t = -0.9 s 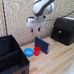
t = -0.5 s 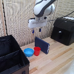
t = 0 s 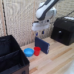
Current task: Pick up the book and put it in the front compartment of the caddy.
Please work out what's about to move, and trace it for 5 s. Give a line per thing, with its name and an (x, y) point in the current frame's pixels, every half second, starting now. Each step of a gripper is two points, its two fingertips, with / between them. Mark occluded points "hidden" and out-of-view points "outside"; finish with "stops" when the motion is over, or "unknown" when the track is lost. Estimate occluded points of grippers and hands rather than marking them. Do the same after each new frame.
dark blue book: (42, 45) (42, 45) (42, 45) (42, 45) (42, 45) (43, 42) (45, 34) (46, 29) (45, 26) (43, 25) (41, 25)
gripper: (43, 33)/(37, 35) (43, 37)/(37, 39) (43, 40)/(38, 42) (43, 42)/(38, 43) (41, 42)/(40, 43) (43, 39)/(41, 39) (44, 31)/(43, 31) (46, 25)/(45, 25) (47, 23)/(45, 22) (46, 22)/(44, 21) (44, 22)/(42, 21)

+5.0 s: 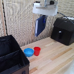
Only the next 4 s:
dark blue book: (41, 25) (34, 29) (28, 34) (23, 37) (17, 40) (13, 46) (10, 55) (9, 60) (10, 60)
gripper: (44, 22)/(42, 21) (38, 25)/(36, 25) (33, 29)/(31, 28) (28, 32)/(26, 32) (23, 33)/(21, 32) (20, 38)/(18, 37) (17, 48)/(15, 47) (16, 52)/(14, 51) (18, 51)/(16, 50)

